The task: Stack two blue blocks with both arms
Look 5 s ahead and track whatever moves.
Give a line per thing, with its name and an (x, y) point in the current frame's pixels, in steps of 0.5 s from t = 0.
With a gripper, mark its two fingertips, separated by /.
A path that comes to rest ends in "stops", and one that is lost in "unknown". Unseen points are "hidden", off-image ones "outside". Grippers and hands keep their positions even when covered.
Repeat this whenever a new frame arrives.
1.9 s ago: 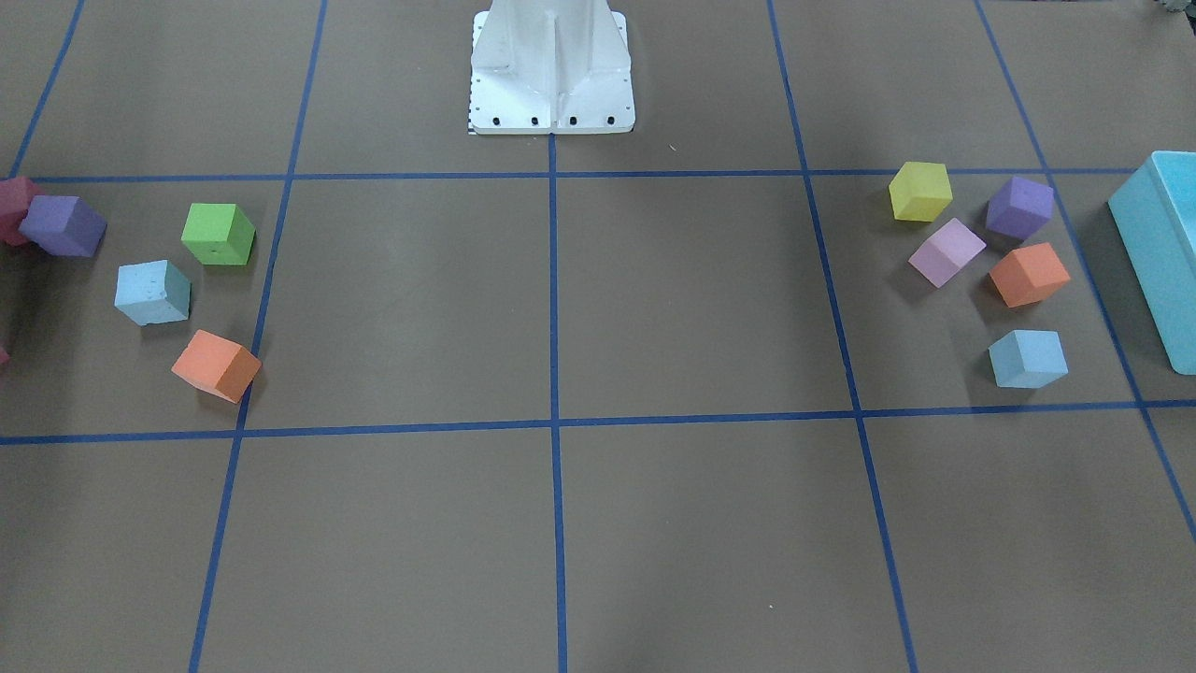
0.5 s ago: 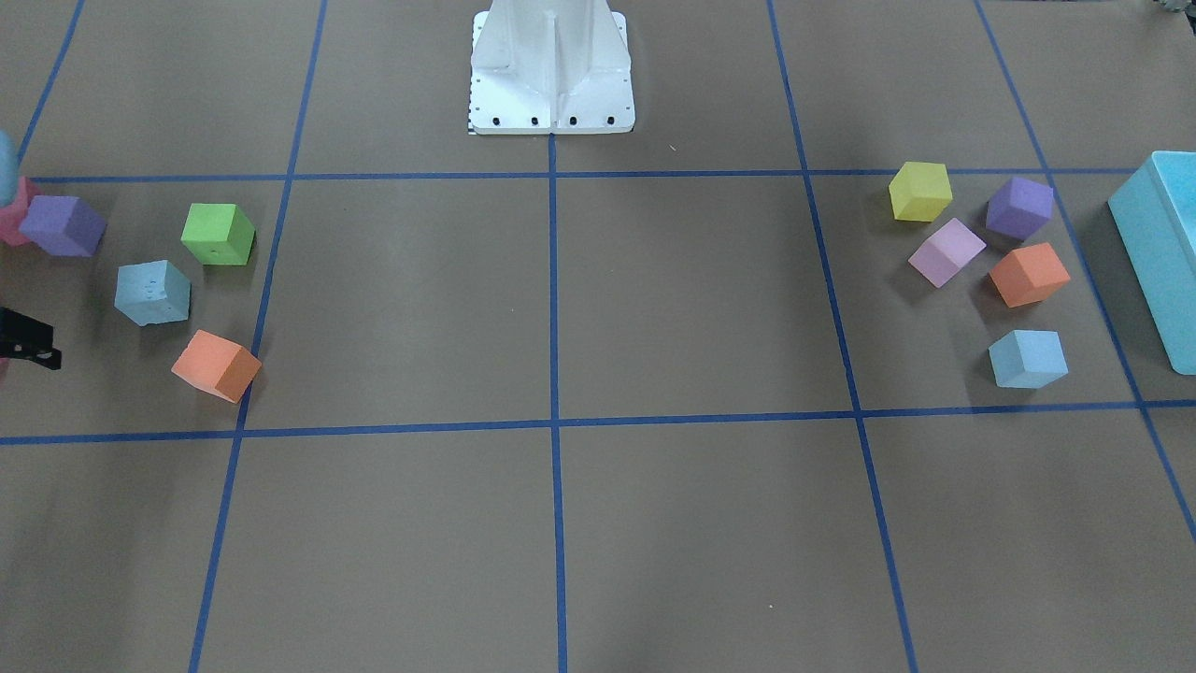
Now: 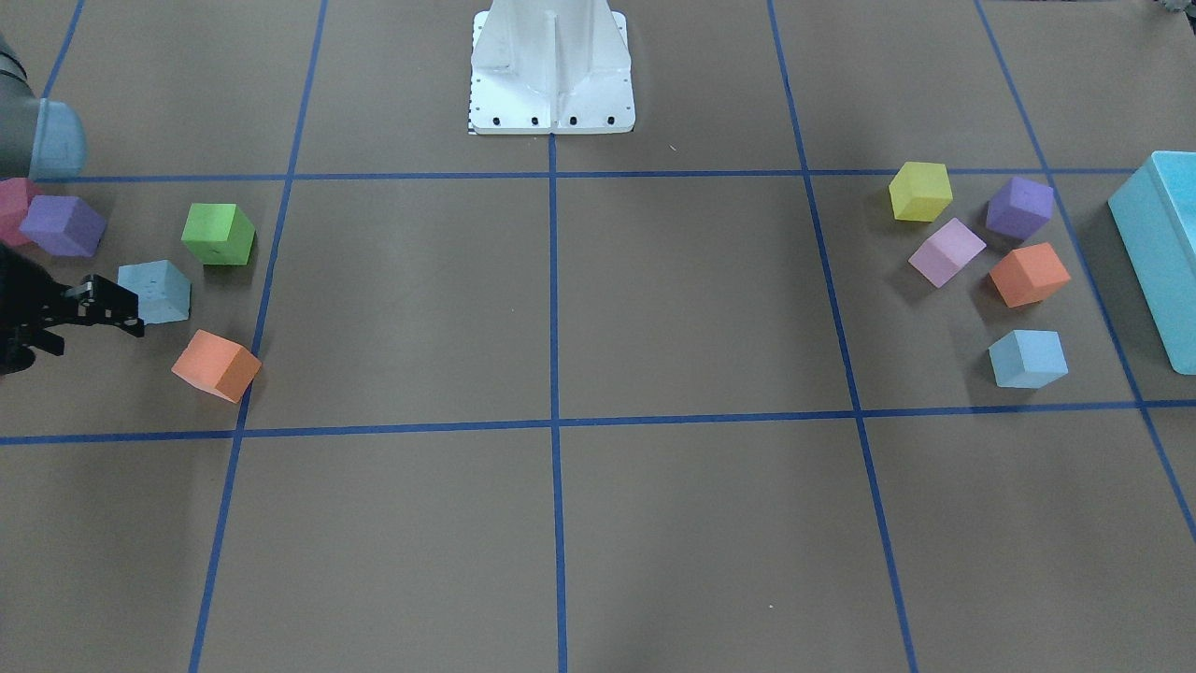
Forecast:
light blue block: (153, 292) (153, 292) (153, 292) (153, 292) (155, 292) (157, 292) (160, 291) (187, 278) (241, 261) (344, 252) (471, 265)
robot's left gripper: outside outside outside outside outside outside outside outside outside/(1184, 294) (1170, 365)/(1101, 362) (1114, 382)/(1046, 381)
robot's right gripper: (177, 320)/(107, 337) (186, 307)/(119, 322) (184, 307)/(116, 321) (183, 301)/(117, 314) (192, 295)/(126, 307) (188, 296)/(132, 306) (183, 299)/(141, 306) (186, 290)/(143, 296) (274, 262)/(224, 265) (420, 242)/(372, 241) (535, 256)/(491, 254)

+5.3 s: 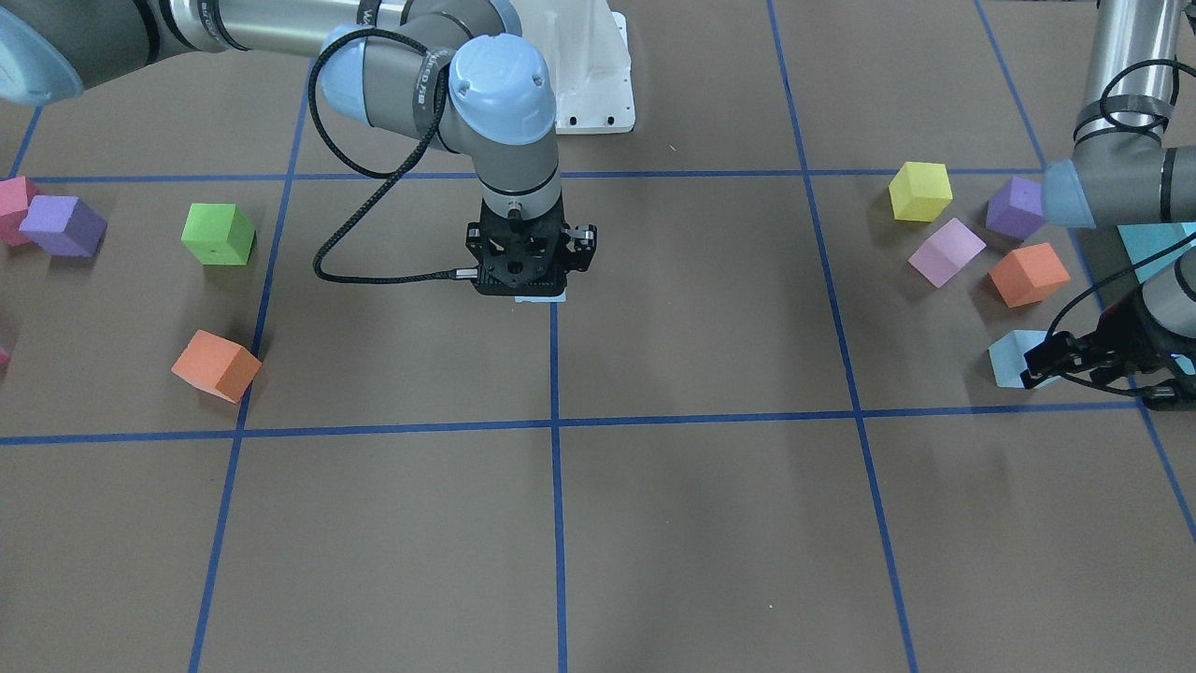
light blue block: (540, 273) (542, 287) (545, 301) (546, 308) stops
light blue block: (1028, 359) (1028, 359) (1028, 359) (1027, 359) (1025, 359) (1020, 358) (994, 352) (912, 328) (780, 295) (660, 274) (611, 282)
robot's left gripper: (1104, 381)/(1037, 382) (1105, 374)/(1040, 374) (1088, 375)/(1023, 374) (1078, 374)/(1013, 373) (1070, 374)/(1011, 373) (1051, 379)/(1014, 378) (1025, 374)/(989, 373) (912, 330)/(870, 334) (698, 284)/(658, 291) (598, 273)/(558, 282) (571, 289)/(531, 297)
robot's right gripper: (560, 281)/(517, 281) (561, 299)/(521, 298) (560, 316)/(520, 315) (564, 319)/(524, 318) (572, 318)/(522, 318) (584, 316)/(517, 315) (518, 310)/(445, 310) (322, 323)/(238, 330) (77, 376)/outside outside outside

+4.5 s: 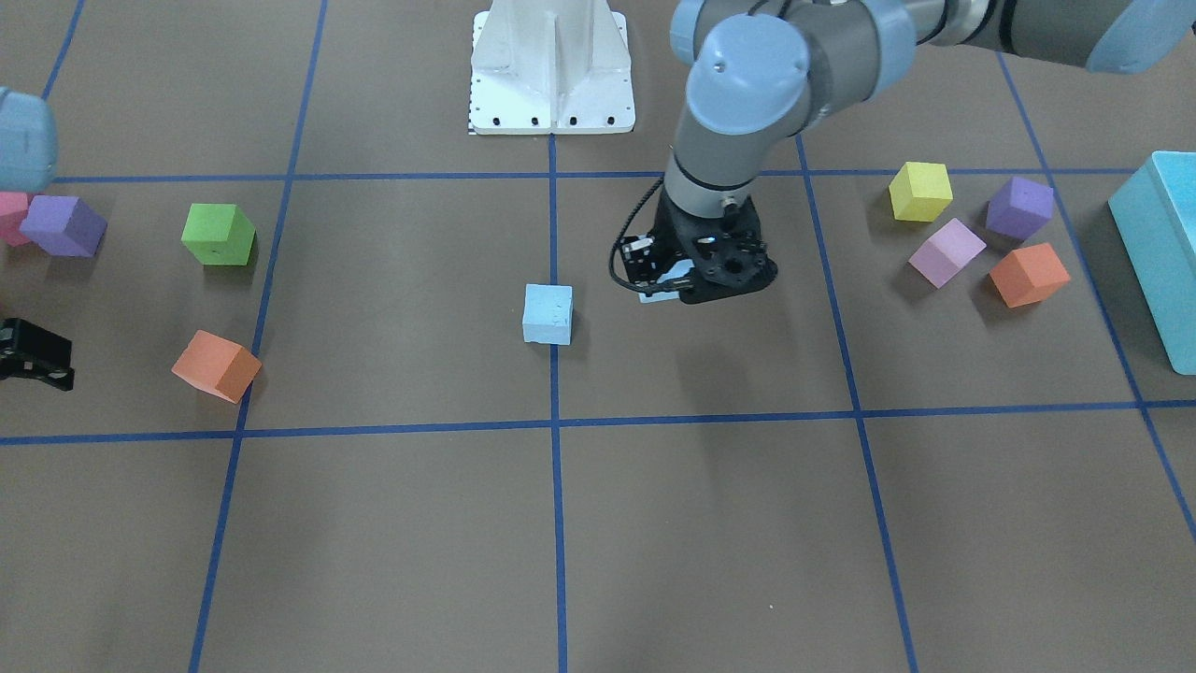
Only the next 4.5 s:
light blue block: (663, 273) (615, 281) (567, 290) (546, 293) stops
robot's left gripper: (603, 272)/(563, 281) (571, 288)/(531, 296) (571, 299)/(532, 305) (570, 308)/(531, 314) (582, 307)/(524, 314) (684, 311)/(608, 312) (936, 320)/(855, 309) outside/(1116, 289) outside outside

